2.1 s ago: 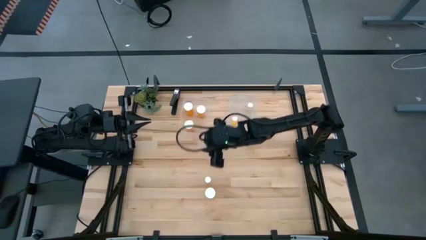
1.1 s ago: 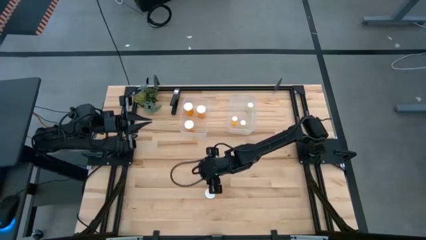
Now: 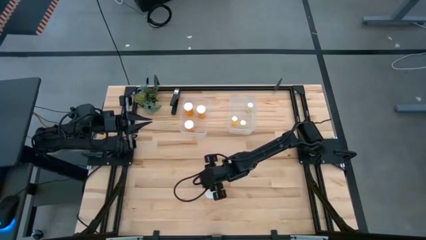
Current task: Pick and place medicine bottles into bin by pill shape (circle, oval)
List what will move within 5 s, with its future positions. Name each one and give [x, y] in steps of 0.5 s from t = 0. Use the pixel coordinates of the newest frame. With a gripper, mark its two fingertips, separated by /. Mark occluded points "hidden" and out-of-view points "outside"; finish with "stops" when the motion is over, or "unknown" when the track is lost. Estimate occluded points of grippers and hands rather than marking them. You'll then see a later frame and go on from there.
robot's right gripper: [206, 186]/[204, 176] [208, 186]/[206, 176] [208, 186]/[206, 176] [210, 185]/[208, 176] [208, 185]/[206, 176] [208, 182]/[207, 176] [209, 175]/[208, 169] [207, 172]/[206, 166] [207, 165]/[206, 159] [208, 156]/[207, 149] [212, 141]/[212, 134]

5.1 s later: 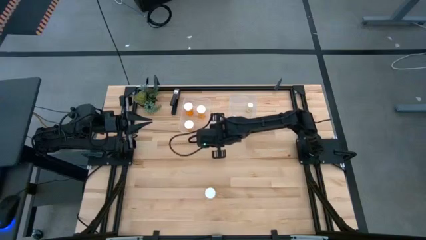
robot's right gripper: [213, 139]/[213, 133] [221, 121]/[222, 115] [230, 103]/[232, 97] [236, 91]/[239, 86] [238, 88]/[241, 83] [237, 95]/[240, 90] [238, 101]/[241, 97] [236, 105]/[239, 100] [236, 109]/[239, 104] stops

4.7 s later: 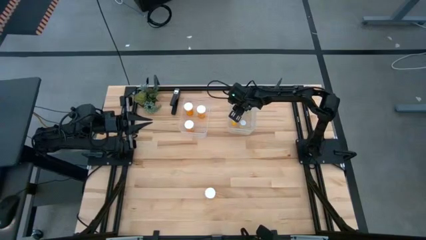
robot's right gripper: [235, 109]/[238, 105] [235, 109]/[238, 105] [236, 111]/[240, 105] [236, 110]/[240, 104] [236, 104]/[241, 97] [237, 107]/[242, 99] [234, 120]/[238, 111] [229, 137]/[232, 126] [224, 152]/[225, 141] [221, 165]/[221, 153] [220, 173]/[219, 161]

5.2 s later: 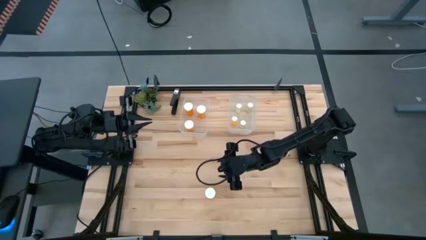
robot's right gripper: [219, 176]/[219, 163] [218, 182]/[217, 167] [217, 186]/[216, 171] [210, 194]/[208, 179] [206, 202]/[203, 187] [207, 202]/[204, 188] [209, 201]/[207, 187] [211, 201]/[208, 187] [209, 200]/[207, 186] [209, 198]/[207, 187] [205, 198]/[203, 187]

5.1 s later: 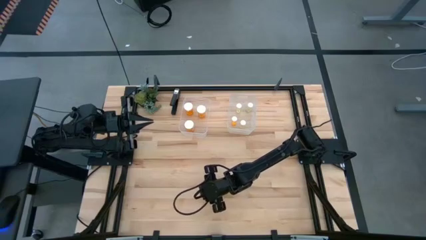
robot's right gripper: [204, 197]/[202, 186] [202, 190]/[200, 180] [198, 180]/[195, 169] [196, 165]/[194, 154] [196, 150]/[194, 139] [197, 132]/[197, 122] [198, 124]/[199, 114] [199, 121]/[200, 111] [201, 125]/[201, 115] stops

